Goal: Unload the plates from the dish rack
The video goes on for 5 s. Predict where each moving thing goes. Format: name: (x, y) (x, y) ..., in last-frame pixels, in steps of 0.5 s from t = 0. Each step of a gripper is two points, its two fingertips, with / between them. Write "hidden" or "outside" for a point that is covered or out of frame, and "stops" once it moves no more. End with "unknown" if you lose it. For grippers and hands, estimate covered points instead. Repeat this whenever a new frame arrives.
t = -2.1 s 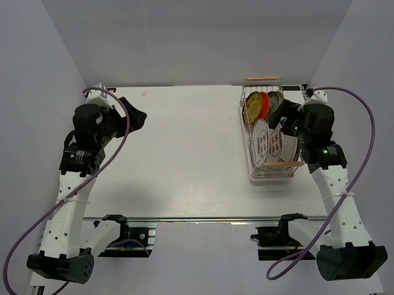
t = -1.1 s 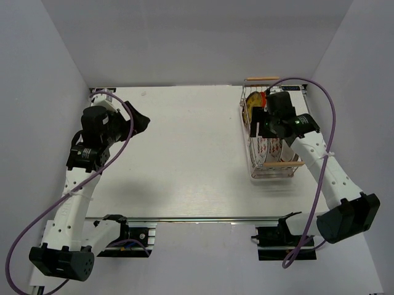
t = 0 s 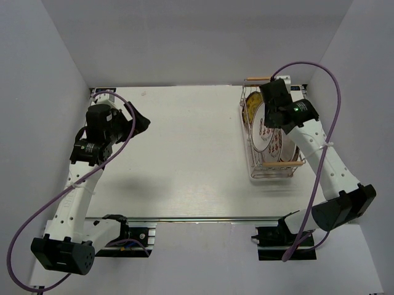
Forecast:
white plate with red characters: (262, 127) (249, 100) (206, 120) (189, 129) (187, 135) (189, 142) (190, 145) stops
robot's left gripper: (131, 129)/(149, 121) (144, 130)/(160, 123) (164, 136)/(175, 133) (172, 139)/(172, 139) (171, 144)/(171, 144) (175, 148)/(175, 148) (169, 156)/(176, 151) (158, 154)/(173, 145) (121, 117)/(141, 107) (121, 126)/(139, 114) (118, 127)/(137, 116)
robot's right gripper: (275, 122)/(276, 122) (265, 98)/(266, 98) (215, 122)/(216, 122) (206, 126)/(207, 126) (223, 121)/(240, 122) (242, 125)/(262, 127) (247, 130)/(268, 132) (259, 128)/(281, 131) (267, 130)/(285, 132) (277, 136)/(283, 137) (282, 136)/(283, 136)

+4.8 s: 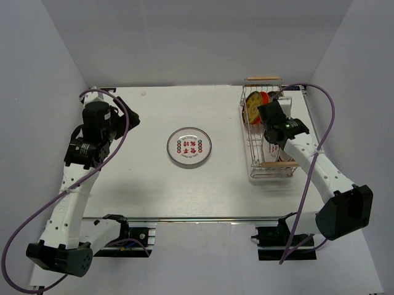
white plate with red characters: (272, 142) (275, 123) (244, 118) (201, 134) (194, 135) (187, 138) (186, 141) (188, 144) (191, 145) stops
robot's left gripper: (118, 127)/(136, 115) (121, 127)/(140, 116) (149, 126)/(165, 121) (173, 138)/(183, 135) (178, 139)/(178, 139) (171, 140)/(171, 140) (171, 144)/(172, 144) (160, 151)/(176, 144) (157, 145)/(174, 139) (148, 130)/(166, 123) (147, 133)/(164, 125)
robot's right gripper: (281, 138)/(283, 138) (287, 118)/(288, 118) (253, 107)/(254, 107) (214, 127)/(214, 127) (208, 126)/(219, 127) (243, 111)/(262, 114) (255, 119)/(276, 122) (262, 124)/(284, 128) (274, 128)/(297, 132) (273, 132)/(296, 134) (278, 133)/(298, 135)

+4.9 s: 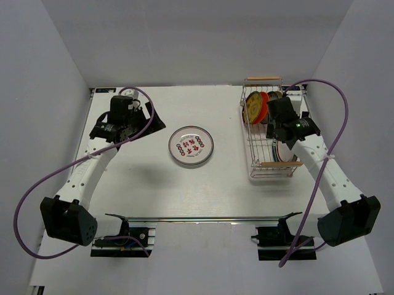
white plate with green rim: (286, 143) (286, 143) (285, 143) (284, 141) (286, 110) (236, 117) (201, 127) (197, 130) (190, 135) (188, 142) (193, 144)
robot's left gripper: (146, 132)/(164, 125) (147, 133)/(164, 125) (147, 133)/(164, 125) (146, 132)/(164, 125) (147, 132)/(165, 125) (160, 127)/(175, 122) (175, 132)/(182, 130) (176, 132)/(176, 132) (172, 141)/(172, 141) (164, 146)/(179, 139) (165, 149)/(181, 142)
robot's right gripper: (278, 133)/(299, 135) (282, 135)/(298, 137) (290, 137)/(297, 138) (295, 137)/(295, 137) (304, 108)/(305, 108) (260, 106)/(260, 106) (219, 122)/(219, 122) (219, 117)/(232, 118) (262, 110)/(283, 115) (266, 118)/(287, 124) (276, 124)/(299, 130)

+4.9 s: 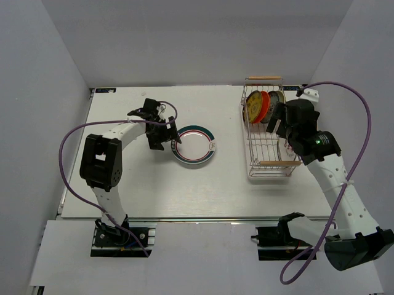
white plate with red characters: (288, 141) (288, 141) (288, 141) (288, 141) (289, 137) (271, 132) (237, 126) (209, 125) (199, 128) (191, 132) (190, 140)
robot's left gripper: (164, 149)/(181, 142) (158, 133)/(175, 127) (147, 133)/(166, 126) (145, 133)/(163, 126) (145, 134)/(163, 127) (146, 134)/(164, 126) (159, 130)/(176, 125) (177, 130)/(189, 128) (185, 133)/(185, 133) (176, 135)/(176, 135) (174, 143)/(177, 142)
robot's right gripper: (274, 123)/(296, 129) (287, 128)/(310, 132) (295, 134)/(307, 135) (299, 137)/(301, 137) (299, 136)/(300, 136) (305, 118)/(306, 118) (267, 107)/(268, 107) (225, 119)/(225, 119) (218, 121)/(229, 120) (252, 111)/(273, 113) (260, 120)/(281, 122)

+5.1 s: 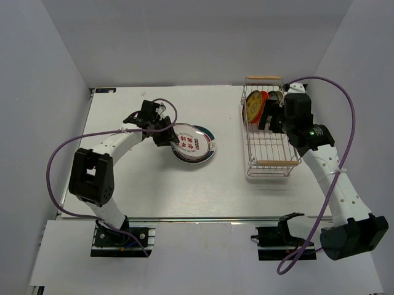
small yellow patterned plate: (252, 106) (252, 106) (252, 106) (252, 106) (252, 106) (253, 104) (261, 90) (235, 115) (209, 135) (181, 137) (148, 134)
robot's left gripper: (172, 144)/(179, 141) (168, 148)/(184, 142) (163, 147)/(180, 141) (141, 132)/(161, 125) (141, 137)/(161, 129) (141, 138)/(160, 131) (143, 136)/(162, 129) (164, 127)/(180, 123) (183, 130)/(191, 128) (181, 130)/(181, 130) (132, 134)/(132, 134)
robot's right gripper: (260, 120)/(282, 122) (260, 122)/(282, 123) (256, 113)/(277, 115) (254, 101)/(271, 103) (253, 100)/(266, 102) (259, 101)/(260, 101) (269, 89)/(270, 90) (246, 101)/(247, 101) (212, 129)/(212, 129) (208, 128)/(219, 129) (236, 118)/(254, 122)

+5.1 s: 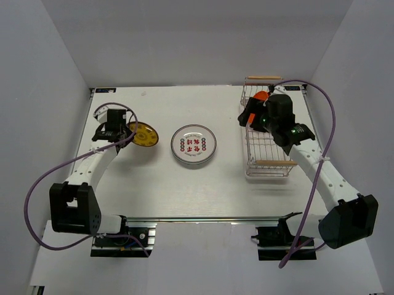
small yellow patterned plate: (142, 134) (142, 144) (140, 147) stops
small orange plate: (258, 107) (258, 107) (258, 107) (258, 107) (258, 107) (258, 107) (258, 106) (262, 101) (257, 92) (209, 131) (201, 135)
robot's left gripper: (129, 137)/(129, 137) (128, 147)/(128, 147) (124, 159)/(132, 149) (119, 156)/(132, 142) (115, 149)/(128, 133) (116, 150)/(129, 135) (117, 150)/(130, 135) (118, 150)/(130, 135) (130, 139)/(143, 126) (173, 137)/(184, 132) (187, 138)/(187, 138)
robot's right gripper: (240, 117)/(258, 122) (252, 120)/(270, 126) (258, 115)/(277, 121) (256, 97)/(274, 101) (255, 96)/(272, 99) (257, 100)/(267, 101) (262, 101)/(264, 101) (268, 95)/(269, 95) (267, 83)/(269, 83) (213, 121)/(214, 121) (199, 127)/(200, 127)

